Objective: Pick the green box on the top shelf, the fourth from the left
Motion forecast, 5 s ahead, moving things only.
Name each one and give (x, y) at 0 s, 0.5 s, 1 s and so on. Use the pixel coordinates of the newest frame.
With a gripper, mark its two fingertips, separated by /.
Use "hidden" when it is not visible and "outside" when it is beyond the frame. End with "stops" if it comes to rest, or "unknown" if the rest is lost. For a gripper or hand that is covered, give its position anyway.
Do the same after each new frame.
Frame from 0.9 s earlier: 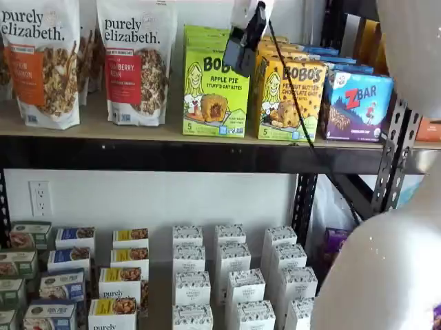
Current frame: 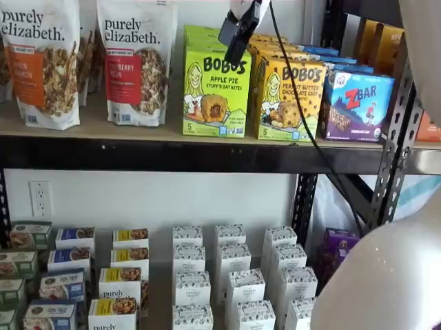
white gripper with black fingers: (232, 63)/(224, 42) (220, 56)/(215, 34) (226, 64)/(220, 42) (234, 73)/(228, 48) (236, 76)/(230, 51) (235, 78)/(230, 53) (234, 78)/(229, 56) stops

